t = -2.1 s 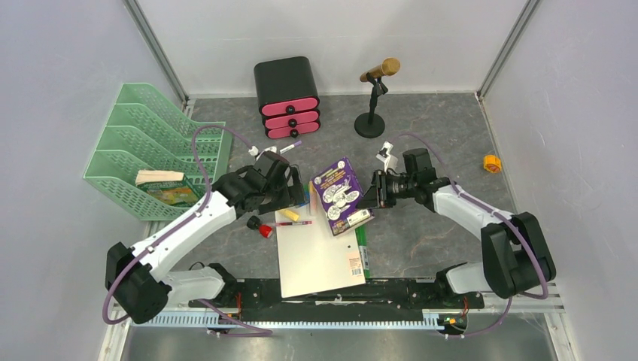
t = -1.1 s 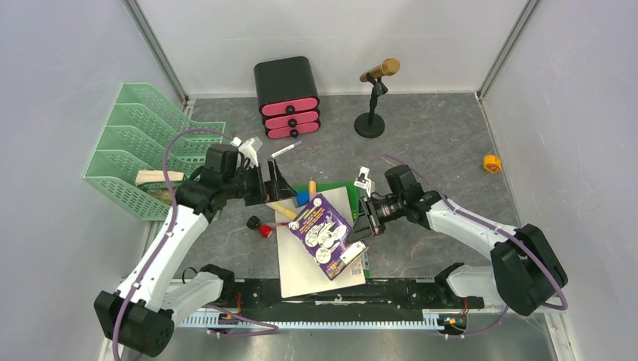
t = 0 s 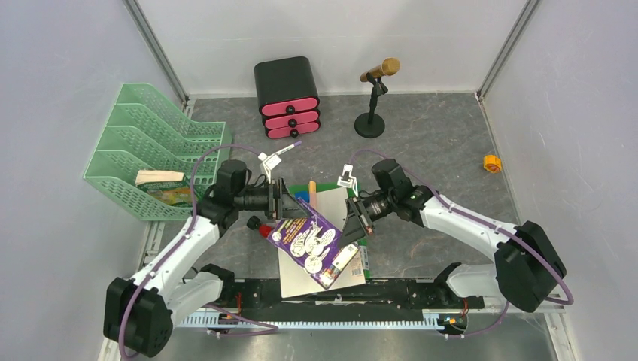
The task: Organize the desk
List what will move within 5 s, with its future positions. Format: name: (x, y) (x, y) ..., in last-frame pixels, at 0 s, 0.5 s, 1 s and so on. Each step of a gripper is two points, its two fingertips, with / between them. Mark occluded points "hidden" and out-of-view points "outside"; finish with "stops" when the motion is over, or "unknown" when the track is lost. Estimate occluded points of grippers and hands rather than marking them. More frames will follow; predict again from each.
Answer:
purple paperback book: (313, 243) (324, 231) (328, 228) (328, 228) (327, 222) (322, 213) (314, 204) (276, 192) (235, 179) (208, 173) (211, 183)
robot's left gripper: (303, 215)/(310, 215) (302, 219)/(308, 220) (300, 225)/(306, 225) (299, 229)/(303, 229) (302, 223)/(303, 223) (304, 210)/(305, 211) (289, 203)/(293, 203) (242, 185)/(248, 183) (208, 177)/(214, 173) (192, 183)/(198, 178) (204, 174)/(211, 171)
robot's right gripper: (337, 245)/(338, 244) (347, 229)/(347, 229) (350, 227)/(350, 226) (350, 227)/(350, 226) (348, 224)/(348, 223) (345, 220)/(347, 217) (344, 217)/(351, 212) (346, 221)/(354, 217) (346, 221)/(355, 218) (345, 222)/(354, 218) (347, 226)/(356, 223)

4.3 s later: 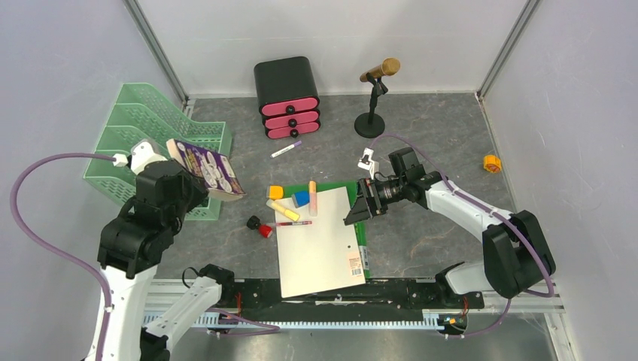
purple paperback book: (207, 171) (210, 180) (212, 189) (215, 196) (208, 190) (203, 186) (206, 172) (233, 155) (240, 161) (226, 162) (218, 159)
robot's left gripper: (196, 183)/(202, 178) (201, 177)/(208, 174) (207, 175)/(214, 172) (203, 196)/(208, 191) (197, 195)/(201, 189) (185, 189)/(189, 183) (200, 178)/(206, 174) (219, 159)/(225, 158) (229, 157)/(236, 156) (214, 157)/(220, 155) (209, 149)/(214, 145)
robot's right gripper: (345, 221)/(354, 218) (346, 223)/(355, 220) (349, 231)/(359, 228) (351, 234)/(361, 230) (351, 234)/(361, 230) (351, 234)/(361, 230) (351, 235)/(361, 230) (351, 235)/(361, 231) stops

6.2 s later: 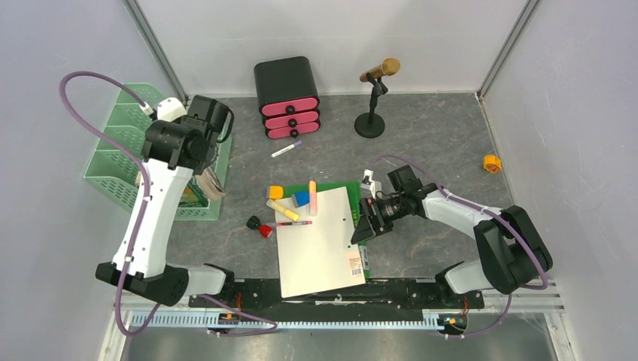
purple paperback book: (203, 174) (201, 172) (196, 189) (216, 200) (261, 198) (307, 197) (312, 203) (312, 203) (307, 195) (308, 202) (307, 207)
robot's left gripper: (189, 166)/(195, 162) (180, 158)/(186, 153) (177, 193)/(183, 188) (194, 199)/(201, 195) (257, 185)/(262, 184) (279, 194)/(282, 195) (279, 199)/(282, 201) (277, 197)/(280, 199) (275, 193)/(278, 196) (278, 200)/(281, 202) (274, 202)/(280, 206)
robot's right gripper: (352, 241)/(363, 238) (352, 241)/(363, 237) (351, 240)/(362, 236) (346, 220)/(358, 213) (325, 186)/(330, 169) (309, 173)/(303, 154) (302, 195)/(288, 187) (306, 192)/(290, 183) (299, 171)/(296, 160) (294, 193)/(290, 172) (292, 206)/(290, 202)

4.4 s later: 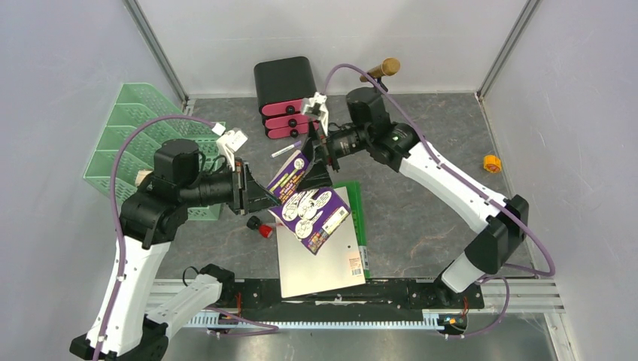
purple paperback book: (308, 201) (307, 207) (307, 207) (302, 189) (268, 176) (224, 187) (213, 189) (205, 192) (197, 193) hidden hidden
robot's left gripper: (278, 199)/(281, 201) (276, 203)/(279, 205) (259, 184)/(280, 194) (237, 162)/(262, 171) (241, 146)/(261, 163) (253, 137)/(269, 157) (252, 136)/(268, 157) (249, 142)/(264, 162) (251, 149)/(266, 165) (250, 153)/(265, 168) (250, 156)/(265, 170)
robot's right gripper: (296, 188)/(293, 168) (292, 205)/(290, 201) (293, 204)/(293, 199) (296, 184)/(298, 179) (261, 169)/(264, 164) (212, 171)/(214, 167) (194, 184)/(195, 180) (185, 175)/(188, 171) stops

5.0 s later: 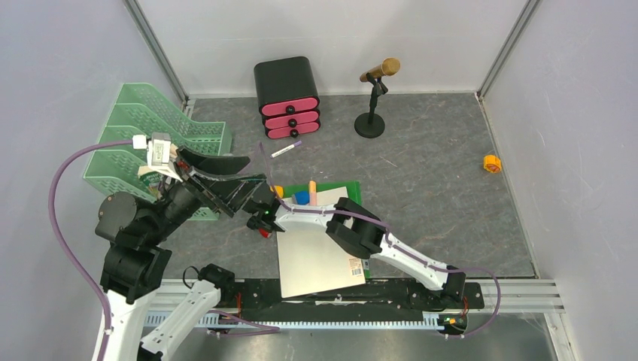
green mesh file rack: (158, 155) (158, 155) (165, 157) (178, 160) (184, 161) stops
green paperback book: (168, 183) (170, 183) (178, 183) (195, 182) (203, 182) (205, 182) (205, 182) hidden (205, 182) stops
robot's left gripper: (250, 156)/(265, 170) (249, 158)/(264, 170) (250, 161)/(266, 173) (253, 162)/(268, 172) (255, 158)/(270, 168) (258, 158)/(272, 167) (253, 152)/(266, 159) (272, 170)/(290, 164) (275, 188)/(301, 180) (255, 187)/(282, 179) (235, 189)/(262, 178)
robot's right gripper: (183, 173)/(187, 168) (186, 179)/(188, 173) (185, 184)/(187, 177) (203, 185)/(205, 179) (212, 190)/(212, 184) (218, 205)/(223, 179) (247, 184)/(259, 160) (295, 202)/(309, 181) (330, 225)/(347, 208) (333, 230)/(351, 214) (339, 236)/(356, 219)

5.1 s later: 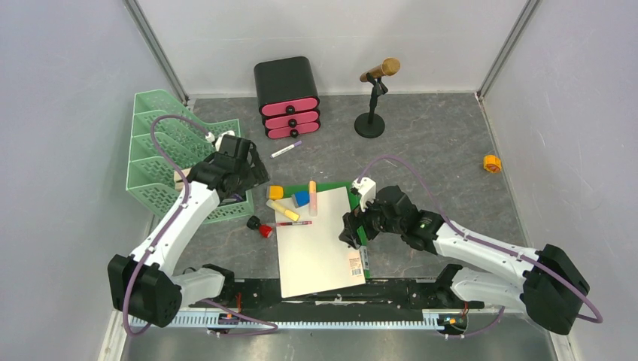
purple paperback book: (214, 190) (214, 190) (214, 190) (210, 192) (198, 196) (192, 197) stops
green paperback book: (205, 182) (205, 182) (205, 182) (201, 182) (190, 184) stops
robot's left gripper: (235, 189)/(262, 178) (254, 184)/(279, 175) (267, 194)/(294, 188) (259, 200)/(285, 195) (235, 210)/(261, 201) (255, 203)/(280, 195) (289, 223)/(312, 216) (274, 243)/(300, 236) (273, 254)/(297, 246) (283, 248)/(305, 241) (288, 247)/(310, 241)
robot's right gripper: (340, 236)/(357, 219) (350, 232)/(369, 216) (357, 227)/(377, 214) (360, 224)/(380, 212) (362, 221)/(382, 207) (360, 231)/(377, 220) (354, 235)/(370, 225) (349, 236)/(364, 228) (348, 238)/(360, 232) (348, 235)/(359, 232) (354, 231)/(362, 229)

